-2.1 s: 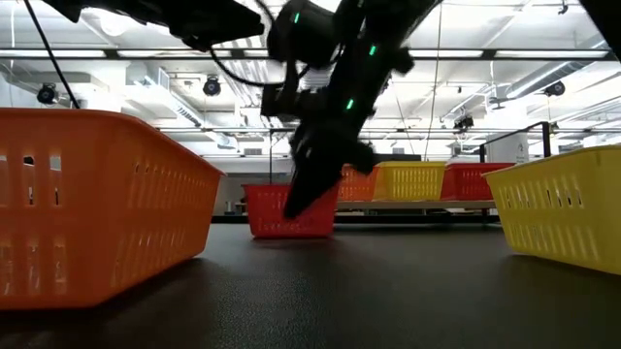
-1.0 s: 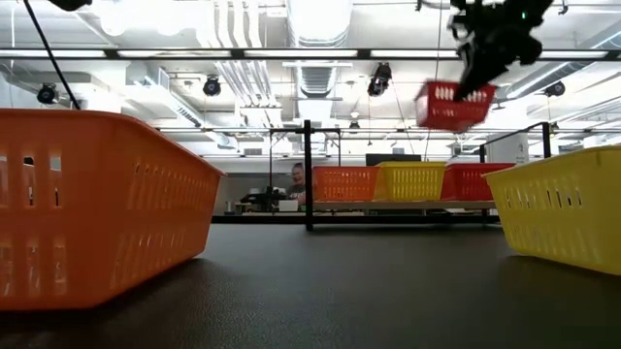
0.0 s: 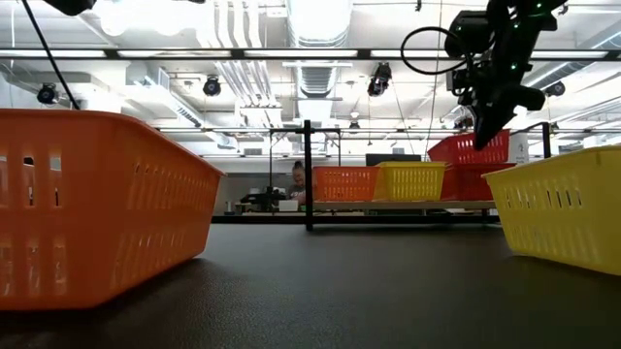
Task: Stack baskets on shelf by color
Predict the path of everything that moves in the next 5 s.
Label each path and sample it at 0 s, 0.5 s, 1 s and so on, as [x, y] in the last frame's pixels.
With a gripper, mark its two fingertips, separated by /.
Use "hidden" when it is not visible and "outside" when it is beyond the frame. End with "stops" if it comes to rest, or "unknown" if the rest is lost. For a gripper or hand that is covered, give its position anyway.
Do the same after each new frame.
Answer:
red plastic basket: [470, 152] [479, 171] [480, 178] stops
left gripper: outside [252, 0]/[245, 0] [268, 4]/[261, 6] [266, 30]/[255, 38] [220, 80]/[210, 86] [175, 130]/[165, 133] [154, 170]/[144, 171] [164, 184]/[156, 184] [158, 167]/[154, 167] [150, 90]/[143, 93] [132, 43]/[123, 46]
right gripper: [476, 150]/[478, 146] [480, 150]/[475, 146] [475, 120]/[470, 118] [452, 71]/[449, 67] [448, 81]/[444, 77] [443, 92]/[439, 88] [442, 103]/[437, 98] [444, 106]/[439, 101] [444, 106]/[436, 99] [441, 103]/[421, 88] [413, 83]/[386, 59]

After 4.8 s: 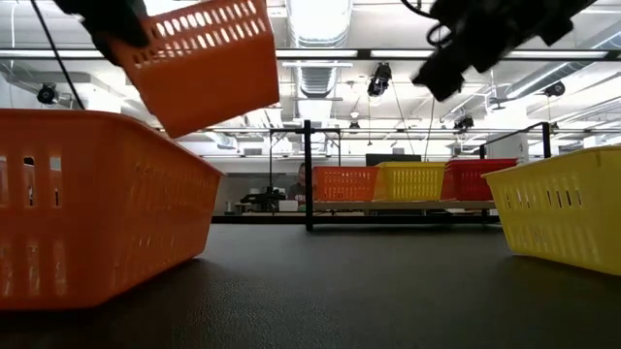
orange plastic basket: [199, 63] [194, 58] [194, 52] [199, 50] [207, 56] [277, 77] [361, 87] [407, 68] [373, 113] [349, 152] [348, 172]
left gripper: [146, 45]/[136, 48] [113, 41]/[105, 43] [107, 30]/[100, 33] [115, 38]/[108, 40] [136, 26]/[127, 31] [173, 17]/[166, 21] [209, 13]/[201, 18] [226, 15]/[213, 23] [232, 11]/[222, 20] [235, 6]/[229, 16] outside
right gripper: [439, 101]/[411, 80] [375, 55]/[348, 27] [311, 69]/[289, 27] [294, 24]/[281, 8] [289, 22]/[284, 13] [339, 38]/[336, 31] [396, 54]/[394, 47] [410, 54]/[412, 49] [376, 102]/[378, 98] [351, 146]/[351, 143] [351, 153]/[347, 149]

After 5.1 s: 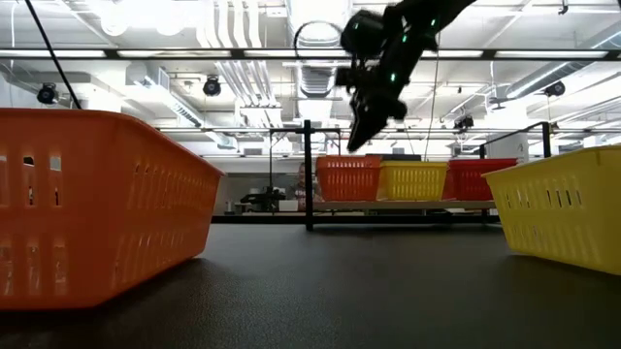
yellow plastic basket: [567, 208] [567, 208] [567, 208] [567, 208] [564, 208] [558, 208] [538, 199] [503, 102] [434, 96] [412, 121] [404, 145]
left gripper: outside outside outside [286, 5]/[279, 6] [294, 23]/[291, 28] [293, 29]/[290, 34] [294, 21]/[291, 26] [296, 21]/[293, 27] [294, 16]/[292, 22] stops
right gripper: [351, 152]/[347, 148] [439, 47]/[433, 43] [497, 19]/[491, 15] outside outside [619, 179]/[619, 170] [619, 169]/[619, 161] [546, 79]/[543, 73] [446, 80]/[445, 75] [419, 110]/[418, 105] [409, 139]/[408, 135]

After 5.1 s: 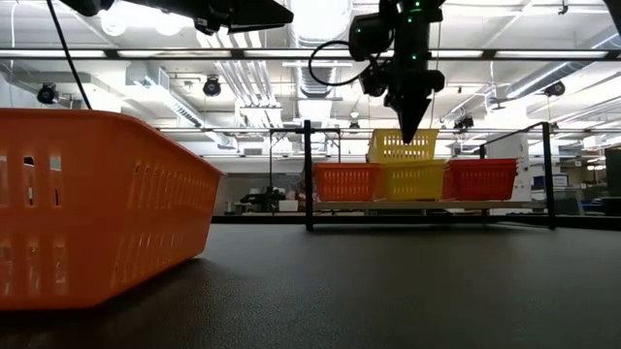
yellow plastic basket: [403, 150] [407, 165] [408, 177] stops
orange plastic basket: [99, 206] [99, 206] [99, 206] [99, 206] [99, 206] [99, 206] [99, 206] [99, 206] [99, 206] [125, 206] [189, 207]
left gripper: [294, 15]/[291, 21] [294, 17]/[291, 23] [297, 7]/[291, 13] [310, 2]/[299, 4] outside outside outside [127, 59]/[85, 72] [172, 101]/[133, 116] [224, 166]/[203, 171] [276, 147]/[267, 150]
right gripper: [408, 144]/[407, 141] [410, 146]/[406, 143] [427, 119]/[423, 116] [444, 79]/[424, 50] [442, 68]/[415, 43] [424, 81]/[399, 76] [401, 109]/[382, 101] [395, 111]/[377, 103] [404, 118]/[386, 110] [431, 131]/[413, 126] [446, 131]/[430, 130]

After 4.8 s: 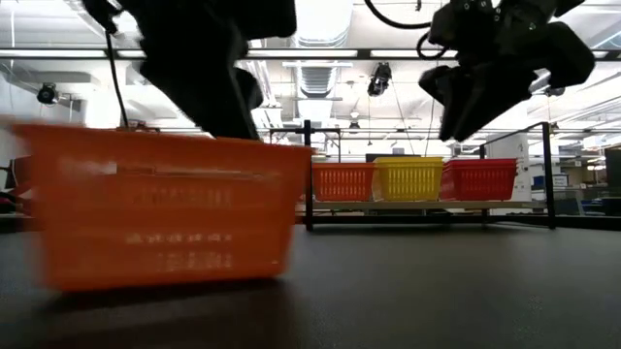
orange plastic basket: [163, 207] [227, 208] [227, 208] [227, 208] [230, 206] [233, 197] [286, 121] [364, 53] [375, 72] [361, 113] [346, 155]
left gripper: [264, 165]/[252, 169] [295, 119]/[288, 122] [299, 74]/[293, 89] [273, 47]/[268, 56] [262, 29]/[257, 35] [263, 27]/[258, 33] [262, 25]/[258, 30] [262, 23]/[258, 31] [260, 25]/[257, 36] stops
right gripper: [459, 142]/[441, 139] [427, 116]/[413, 116] [338, 109]/[330, 97] [277, 144]/[268, 135] [238, 159]/[226, 150] [243, 205]/[237, 192] [311, 108]/[308, 97] [375, 41]/[374, 34] [370, 65]/[371, 59] [354, 109]/[355, 104] [340, 153]/[341, 148]

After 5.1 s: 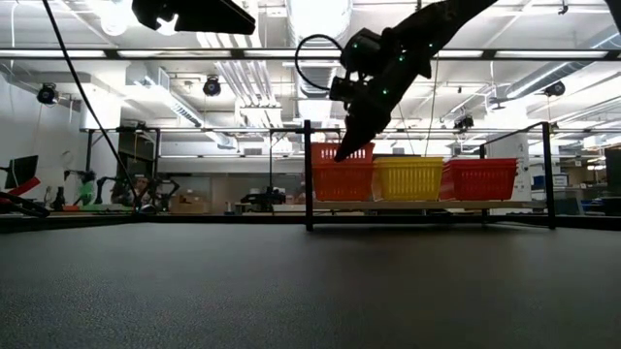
orange plastic basket: [343, 163] [345, 174] stops
left gripper: [256, 21]/[252, 34] [251, 38]/[247, 51] [258, 49]/[254, 60] [248, 55]/[243, 64] [220, 59]/[217, 64] [211, 65]/[209, 70] [187, 78]/[185, 83] [188, 100]/[186, 105] [191, 135]/[188, 140] [186, 177]/[183, 183] [179, 207]/[175, 214]
right gripper: [337, 162]/[338, 157] [353, 134]/[350, 130] [371, 95]/[366, 88] [412, 82]/[409, 77] [436, 89]/[436, 77] [448, 97]/[446, 91] [469, 88]/[467, 83] [491, 68]/[488, 63] [490, 70]/[487, 65] stops

